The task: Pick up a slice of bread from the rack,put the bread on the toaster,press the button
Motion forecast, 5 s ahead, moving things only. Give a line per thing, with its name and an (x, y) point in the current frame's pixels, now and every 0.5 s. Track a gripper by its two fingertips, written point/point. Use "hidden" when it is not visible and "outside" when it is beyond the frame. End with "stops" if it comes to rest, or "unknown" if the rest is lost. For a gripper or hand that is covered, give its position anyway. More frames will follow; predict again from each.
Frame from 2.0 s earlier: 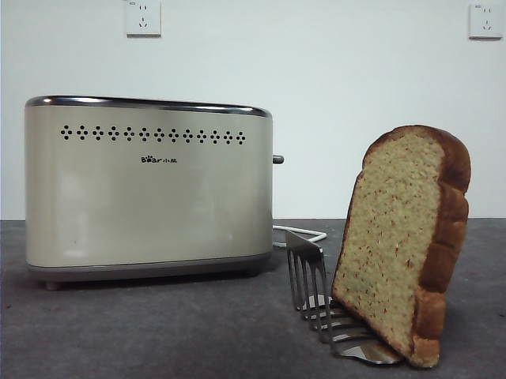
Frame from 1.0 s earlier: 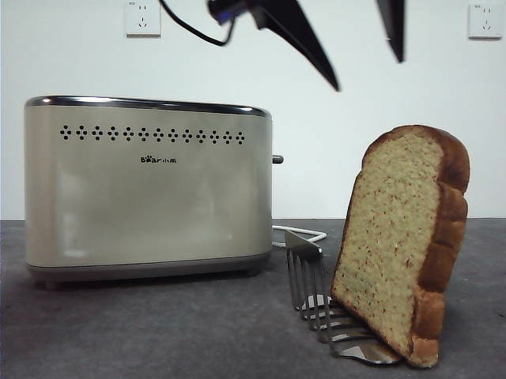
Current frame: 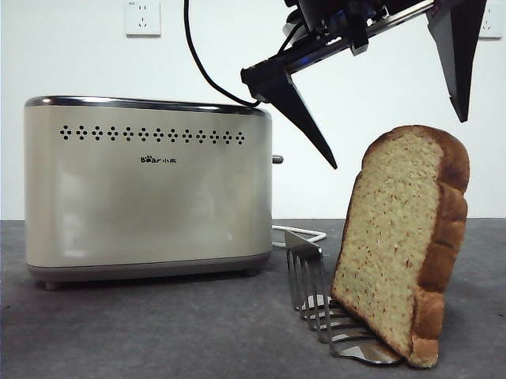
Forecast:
slice of bread: (400, 241) (397, 241) (380, 239) (368, 238) (365, 157) hidden hidden hidden (143, 7) (141, 35) (147, 59)
left gripper: (335, 168)/(463, 122) (315, 193)/(434, 151) (311, 187)/(394, 154) (340, 152)/(360, 143) (332, 76)/(346, 70) outside outside outside outside outside outside

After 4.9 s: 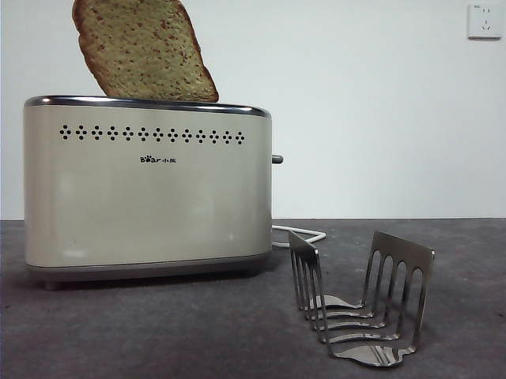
slice of bread: (145, 54) (148, 71) (143, 88) (143, 98) (149, 110) (150, 114) stops
left gripper: outside (138, 23)/(141, 19) (134, 42)/(137, 39) (137, 53)/(140, 50) (147, 64)/(149, 61) (154, 55)/(157, 52) outside outside outside outside outside
right gripper: outside outside outside outside outside outside outside (406, 20)/(406, 24) (331, 74)/(332, 78) (287, 111)/(287, 114) (273, 143)/(274, 146)

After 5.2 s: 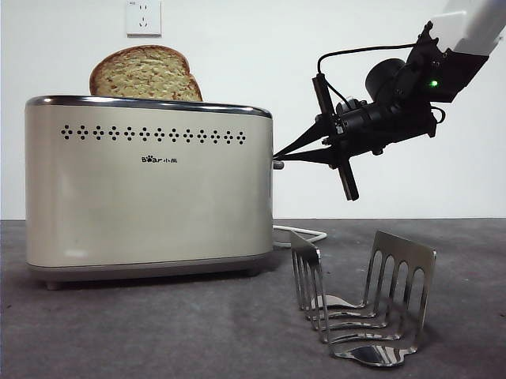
slice of bread: (149, 117) (149, 129) (150, 138) (154, 154) (154, 154) (155, 156) (155, 156) (157, 153) (165, 140) stops
dark toaster lever: (278, 165) (278, 176) (278, 181) (278, 199) (278, 200) (278, 202) (278, 202) (278, 197) (278, 173) stops
right gripper: (273, 156)/(274, 159) (274, 167)/(275, 169) (273, 172)/(274, 175) (274, 190)/(275, 192) (275, 191)/(276, 194) (276, 193)/(277, 197) (276, 193)/(277, 196) (279, 178)/(281, 181) (294, 113)/(296, 115) outside outside

